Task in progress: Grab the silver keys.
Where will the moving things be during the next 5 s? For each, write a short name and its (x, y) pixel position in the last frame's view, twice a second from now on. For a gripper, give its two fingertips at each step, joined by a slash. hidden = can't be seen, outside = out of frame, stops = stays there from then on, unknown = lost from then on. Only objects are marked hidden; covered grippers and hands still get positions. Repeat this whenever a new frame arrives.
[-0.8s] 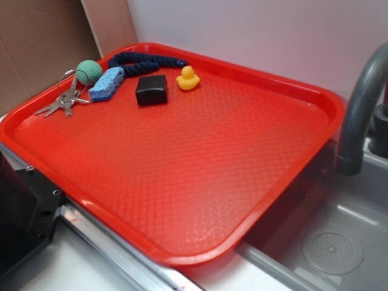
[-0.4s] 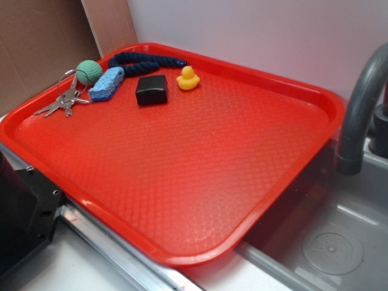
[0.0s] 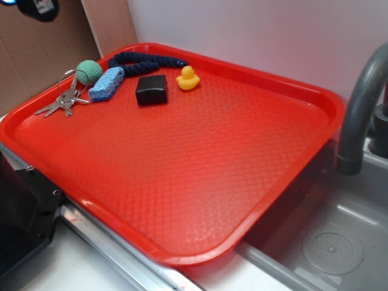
blue sponge: (107, 84) (107, 84) (107, 84) (107, 84) (107, 84) (107, 84) (107, 84) (109, 81) (111, 78) stops
robot's right gripper: outside (57, 41)/(86, 49) (65, 49)/(94, 59) (66, 48)/(95, 58) (54, 52)/(83, 63) (64, 61)/(91, 72) (74, 66)/(101, 78) (89, 75)/(109, 84) (98, 88)/(107, 92) stops

